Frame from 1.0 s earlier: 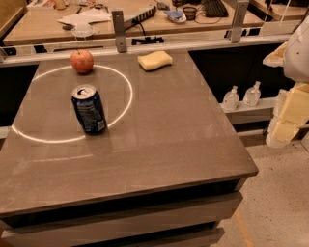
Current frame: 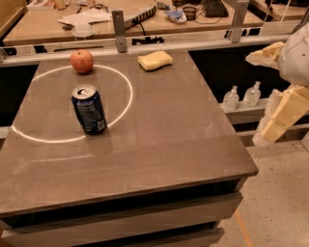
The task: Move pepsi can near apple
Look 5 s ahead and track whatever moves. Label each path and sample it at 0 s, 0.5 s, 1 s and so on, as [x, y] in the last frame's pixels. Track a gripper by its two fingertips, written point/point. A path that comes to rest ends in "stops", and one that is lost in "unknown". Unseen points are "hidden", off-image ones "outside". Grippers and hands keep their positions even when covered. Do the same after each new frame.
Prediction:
blue Pepsi can: [89, 110] [89, 110] [89, 110] [89, 110] [89, 110] [89, 110] [89, 110] [89, 110] [89, 110] [97, 100] [128, 79]
robot gripper: [258, 143]/[248, 59] [236, 143]/[226, 60] [214, 143]/[205, 62] [192, 145]/[186, 67] [171, 149]/[173, 79] [141, 144]/[153, 85] [116, 137]/[132, 80] [97, 134]/[111, 80] [78, 125]/[87, 87] [83, 109]/[92, 88] [115, 84]/[122, 69]

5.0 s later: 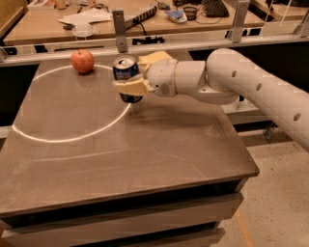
blue Pepsi can: [128, 79] [130, 75] [132, 70] [132, 65] [128, 61] [123, 56] [117, 55] [110, 56] [104, 56] stops
robot gripper: [115, 84]/[122, 69] [117, 79]/[125, 65] [119, 74]/[127, 61] [119, 69]/[128, 57] [115, 63]/[124, 52] [111, 58]/[120, 48] [105, 57]/[114, 47] [97, 58]/[107, 48] [91, 58]/[101, 49] [93, 60]/[107, 47] [107, 65]/[135, 43]

